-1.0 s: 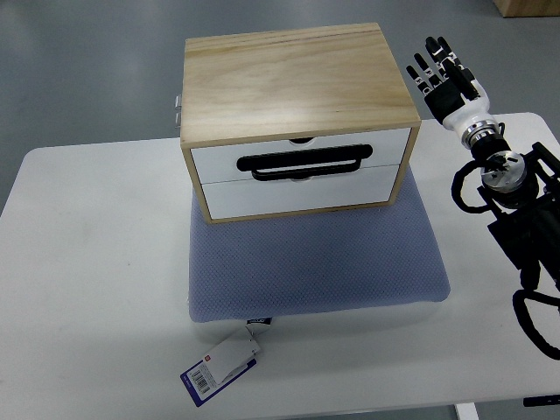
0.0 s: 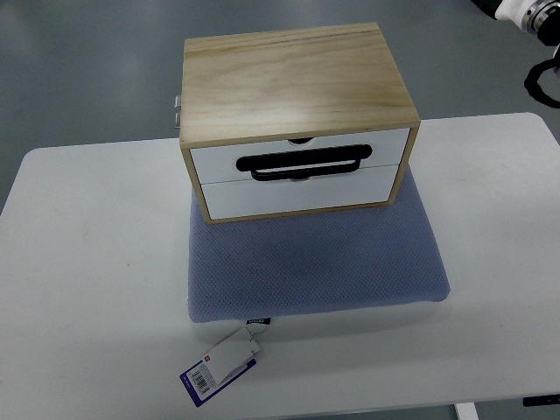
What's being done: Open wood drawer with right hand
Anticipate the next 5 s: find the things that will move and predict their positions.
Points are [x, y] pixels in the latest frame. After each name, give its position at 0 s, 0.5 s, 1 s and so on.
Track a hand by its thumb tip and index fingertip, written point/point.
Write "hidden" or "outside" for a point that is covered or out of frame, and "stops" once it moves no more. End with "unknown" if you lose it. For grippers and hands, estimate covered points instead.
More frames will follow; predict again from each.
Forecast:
white-fronted wooden drawer with black handle: [301, 156] [301, 156] [301, 156] [301, 156] [301, 156] [301, 156] [301, 157] [303, 165] [305, 172] [305, 178] [305, 182]
black and white robot hand: outside [347, 35]/[344, 19] [307, 166]/[305, 111] [296, 189]/[290, 141] [301, 204]/[297, 158] [316, 207]/[311, 162] [322, 217]/[315, 174] [331, 229]/[320, 188] [340, 241]/[324, 201] [342, 252]/[323, 212] [338, 261]/[318, 221]

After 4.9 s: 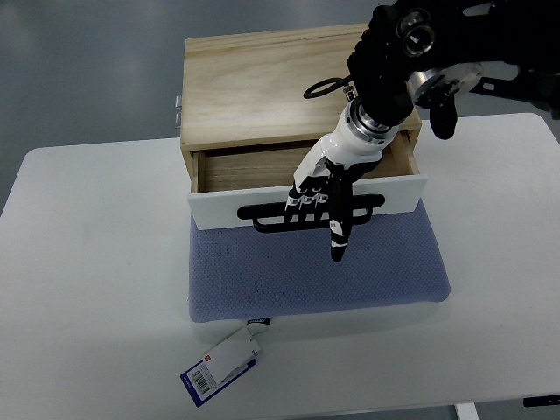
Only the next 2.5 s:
black and white robot hand: [336, 260]/[317, 220] [347, 267]/[325, 226] [353, 273]/[329, 231] [347, 254]/[322, 211] [337, 52]/[336, 25] outside

